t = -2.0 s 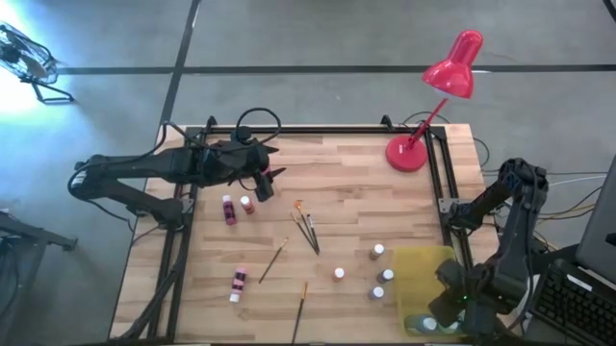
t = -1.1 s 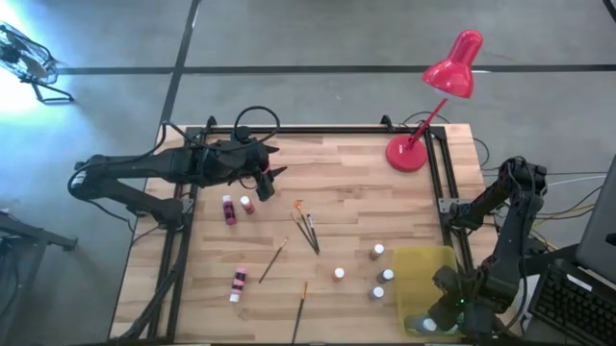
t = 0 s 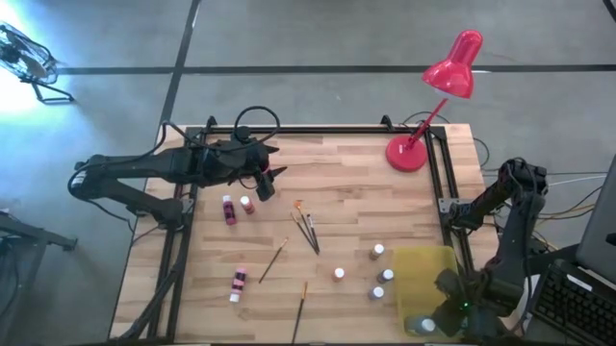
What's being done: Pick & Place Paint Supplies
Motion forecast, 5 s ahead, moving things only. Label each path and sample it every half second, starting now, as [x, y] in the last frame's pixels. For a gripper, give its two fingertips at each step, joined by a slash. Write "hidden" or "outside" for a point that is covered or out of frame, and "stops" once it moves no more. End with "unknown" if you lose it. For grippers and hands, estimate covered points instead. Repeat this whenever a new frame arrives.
robot's right gripper: [449, 312]/[454, 307] [448, 310]/[455, 303] [451, 306]/[457, 300] [455, 288]/[457, 286] [454, 284]/[454, 284] [449, 292]/[449, 292] [451, 295]/[451, 295] [450, 302]/[450, 302] [453, 289]/[453, 288] [437, 267]/[437, 267] [401, 222]/[401, 222]

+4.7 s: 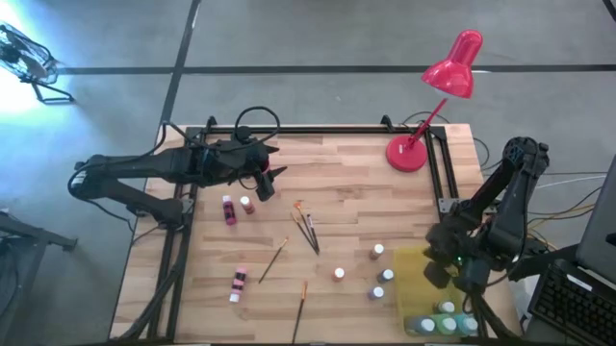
robot's left gripper: [279, 149]/[287, 166] [279, 149]/[287, 166] [278, 150]/[286, 167] [277, 167]/[285, 182] [281, 198]/[290, 212] [283, 214]/[293, 227] [281, 223]/[293, 234] [280, 229]/[291, 240] [281, 232]/[293, 242] [281, 233]/[292, 244] [285, 236]/[290, 242]
robot's right gripper: [423, 253]/[423, 253] [395, 205]/[396, 205] [384, 186]/[384, 186] [373, 182]/[373, 181] [376, 171]/[377, 171] [380, 170]/[380, 170] [382, 185]/[382, 185] [383, 183]/[383, 183] stops

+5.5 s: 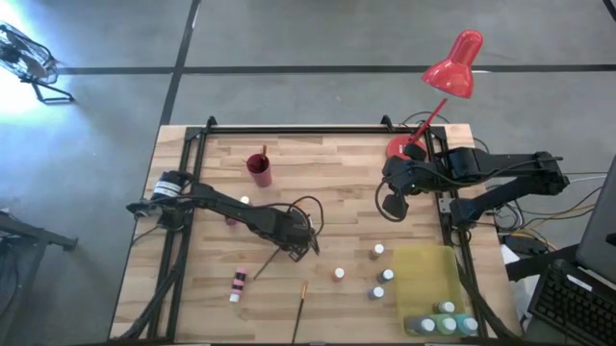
thin paintbrush: [270, 259] [276, 238] [281, 217] [272, 169] [268, 141] [261, 143] [260, 150] [260, 158] [261, 161] stops
robot's left gripper: [288, 239]/[288, 239] [297, 235]/[298, 235] [302, 203]/[302, 203] [282, 148]/[282, 148] [280, 117]/[280, 117] [263, 120]/[263, 120] [259, 132]/[259, 132] [258, 143]/[258, 143] [262, 148]/[262, 148] [265, 152]/[265, 152] [265, 150]/[268, 153]

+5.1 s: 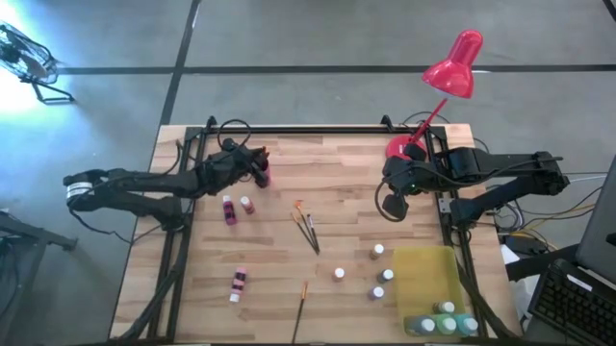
robot's left gripper: [265, 149]/[269, 153] [271, 134]/[276, 140] [273, 132]/[277, 139] [267, 138]/[271, 145] stops
robot's right gripper: [383, 181]/[383, 181] [383, 181]/[383, 181] [383, 183]/[383, 183] [381, 210]/[381, 208] [381, 238]/[382, 229] [378, 252]/[379, 240] [376, 251]/[377, 242] [382, 251]/[383, 243] [379, 255]/[381, 243] [380, 255]/[382, 241] [383, 249]/[384, 236]

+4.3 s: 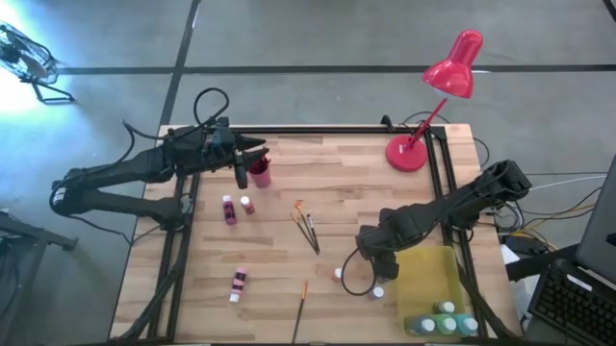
small brown paint bottle: hidden hidden hidden hidden hidden hidden hidden hidden [377, 251] [402, 263] [423, 275]
robot's right gripper: [379, 256]/[381, 242] [383, 251]/[384, 239] [381, 251]/[383, 237] [379, 254]/[381, 238] [379, 254]/[381, 240] [375, 256]/[378, 241] [376, 254]/[378, 243] [378, 253]/[379, 246] [380, 251]/[380, 244] [411, 260]/[414, 252] [430, 276]/[432, 269]

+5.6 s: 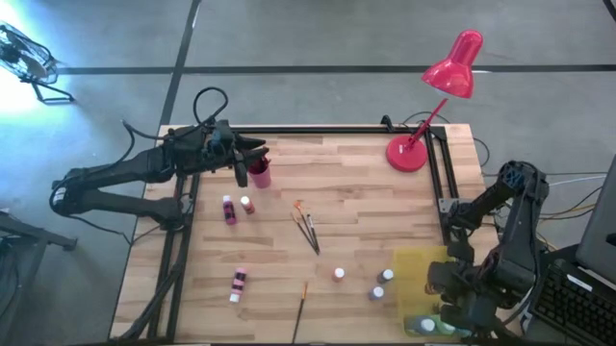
small brown paint bottle: [433, 287] [431, 299] [431, 302] hidden hidden hidden [429, 307] hidden hidden [429, 307] [429, 307]
robot's left gripper: [266, 142]/[269, 149] [266, 142]/[269, 148] [266, 141]/[269, 148] [264, 138]/[268, 144] [264, 138]/[268, 144] [264, 138]/[268, 144] [264, 138]/[268, 144] [264, 138]/[268, 144] [264, 138]/[268, 144] [265, 141]/[269, 147] [274, 183]/[277, 190]
robot's right gripper: [440, 291]/[441, 282] [436, 300]/[439, 293] [437, 300]/[441, 294] [435, 307]/[439, 301] [434, 308]/[439, 302] [433, 309]/[439, 303] [435, 309]/[439, 303] [430, 301]/[436, 293] [410, 278]/[414, 270] [371, 254]/[372, 247] [381, 226]/[383, 217]

